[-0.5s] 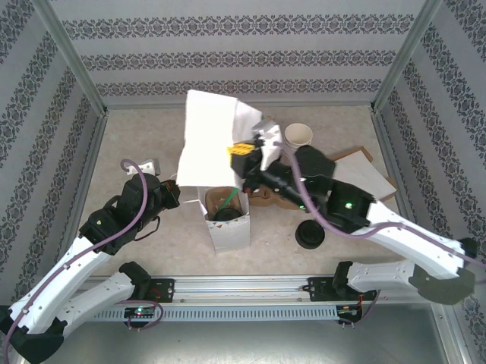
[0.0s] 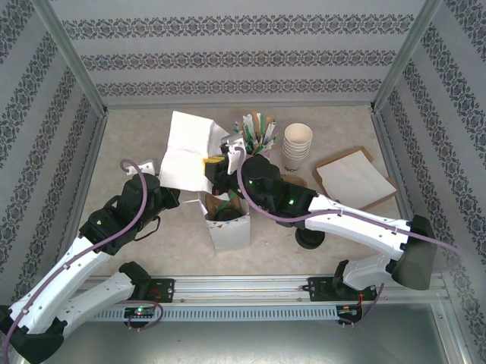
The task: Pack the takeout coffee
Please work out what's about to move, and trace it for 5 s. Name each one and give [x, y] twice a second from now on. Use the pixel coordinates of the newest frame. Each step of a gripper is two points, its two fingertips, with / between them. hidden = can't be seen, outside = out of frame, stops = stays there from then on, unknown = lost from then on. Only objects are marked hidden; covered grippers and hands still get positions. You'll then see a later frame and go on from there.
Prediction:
white paper napkin: [192, 152] [202, 164] [213, 176] [217, 179] [221, 182] stops
robot's left gripper: [175, 185]/[176, 184] [175, 185]/[176, 184] [175, 184]/[175, 184] [175, 184]/[175, 184] [174, 184]/[175, 184] [174, 184]/[175, 184] [168, 182]/[181, 178] [163, 154]/[191, 158] [120, 120]/[158, 118] [111, 152]/[141, 144] [118, 176]/[146, 168]
robot's right gripper: [205, 162]/[205, 162] [224, 177]/[225, 177] [224, 180]/[225, 180] [226, 185]/[226, 185] [230, 188]/[230, 188] [230, 191]/[234, 186] [215, 170]/[236, 156] [238, 148]/[268, 133] [328, 133]/[365, 137] [333, 160]/[361, 167] [320, 170]/[348, 173]

